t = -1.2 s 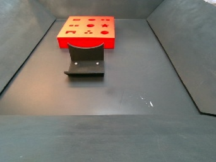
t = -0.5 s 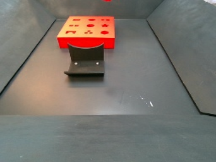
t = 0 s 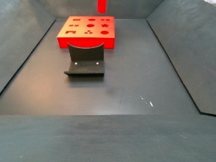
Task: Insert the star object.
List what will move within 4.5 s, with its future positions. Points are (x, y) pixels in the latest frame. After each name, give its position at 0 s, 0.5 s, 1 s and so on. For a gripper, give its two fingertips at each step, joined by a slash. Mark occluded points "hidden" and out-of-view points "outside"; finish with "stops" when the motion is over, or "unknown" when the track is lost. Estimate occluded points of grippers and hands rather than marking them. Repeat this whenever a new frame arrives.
red star peg: (102, 5) (102, 9) (102, 12) (102, 13) (104, 12) (104, 12) (103, 12) (105, 15) (105, 19) (106, 22)
robot gripper: outside outside (97, 7)/(106, 9) (97, 7)/(106, 9) (99, 7)/(108, 9) (99, 7)/(108, 9) (98, 7)/(107, 9) (99, 11)/(109, 12) (101, 16)/(110, 18) (102, 20)/(110, 21)

